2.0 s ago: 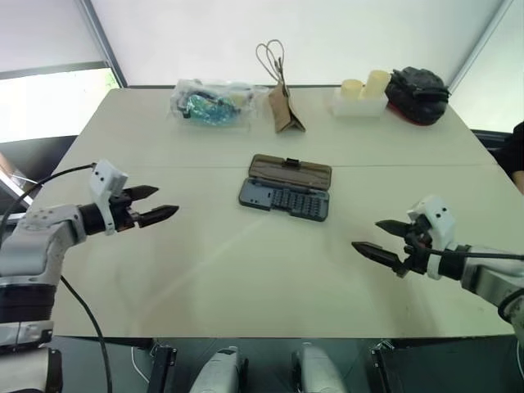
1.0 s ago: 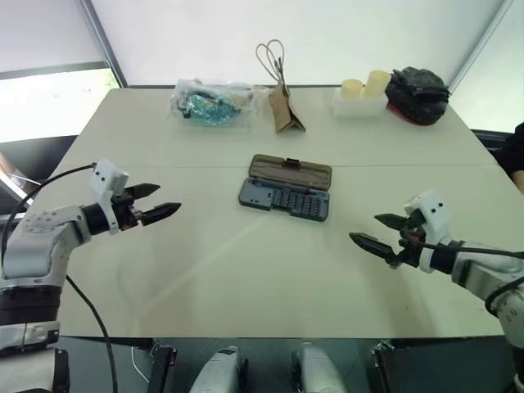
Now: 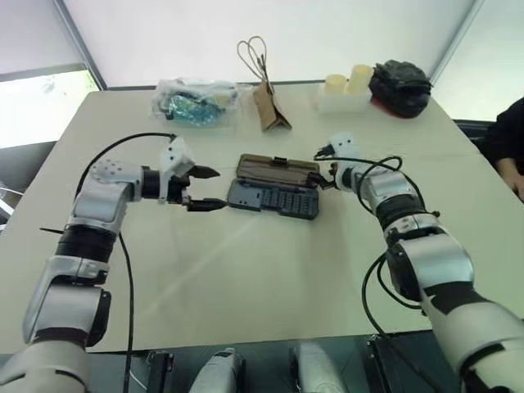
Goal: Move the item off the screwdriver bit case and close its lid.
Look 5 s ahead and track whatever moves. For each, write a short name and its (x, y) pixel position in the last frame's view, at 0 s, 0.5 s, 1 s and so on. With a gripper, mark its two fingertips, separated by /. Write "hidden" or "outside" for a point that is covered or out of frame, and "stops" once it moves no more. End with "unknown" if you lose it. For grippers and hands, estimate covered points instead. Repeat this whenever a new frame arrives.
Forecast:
screwdriver bit case with translucent lid: (275, 187) (289, 213) (300, 207) (300, 230) (292, 239) (288, 242) (284, 245) (283, 246) (286, 245) (292, 245) (292, 245)
left gripper: (220, 174)/(228, 203) (227, 170)/(237, 199) (219, 174)/(232, 201) (224, 175)/(236, 203) (225, 175)/(238, 202) (225, 175)/(238, 202) (226, 175)/(239, 202) (223, 168)/(233, 186) (245, 251)/(245, 255) (251, 265)/(251, 269) (253, 263)/(252, 266)
right gripper: (314, 156)/(308, 175) (302, 170)/(300, 179) (321, 174)/(319, 179) (327, 197)/(328, 204) (321, 205)/(321, 214) (318, 209)/(315, 219) (314, 212)/(308, 224) (346, 172)/(341, 176) (336, 196)/(330, 200) (323, 202)/(317, 205) (316, 193)/(309, 215)

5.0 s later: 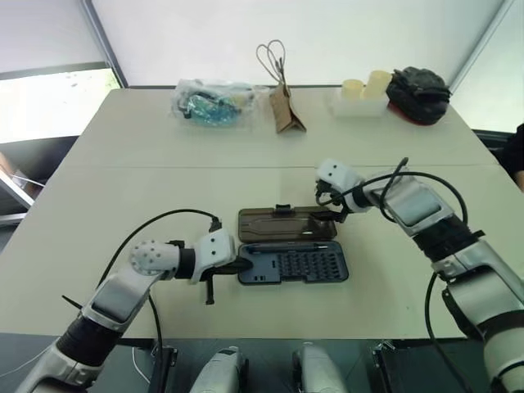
screwdriver bit case with translucent lid: (292, 245) (291, 246) (291, 246) (299, 237) (293, 232) (294, 235) (296, 239) (297, 246) (296, 259) stops
left gripper: (253, 263)/(252, 266) (252, 263)/(251, 266) (251, 261)/(251, 264) (252, 258)/(251, 261) (221, 199)/(219, 202) (236, 202)/(234, 205) (250, 204)/(249, 208) (252, 194)/(251, 198) (239, 171)/(239, 174) (269, 200)/(269, 202) (296, 219)/(295, 223)
right gripper: (316, 193)/(309, 215) (308, 205)/(304, 215) (309, 218)/(310, 228) (327, 216)/(328, 224) (329, 214)/(330, 223) (328, 196)/(324, 217) (327, 177)/(318, 210) (334, 179)/(318, 217) (341, 233)/(326, 267) (300, 272)/(299, 277) (295, 285)/(294, 289)

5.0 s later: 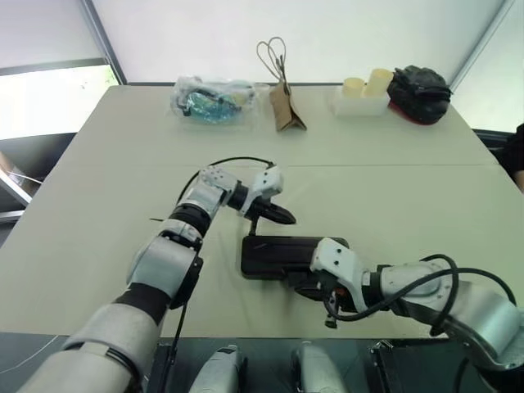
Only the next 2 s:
left gripper: (296, 219)/(295, 223) (303, 242)/(300, 245) (299, 248)/(297, 251) (299, 245)/(297, 249) (307, 227)/(305, 230)
right gripper: (295, 285)/(294, 289) (288, 277)/(287, 282) (284, 269)/(283, 274) (285, 265)/(284, 270) (288, 270)/(287, 275)

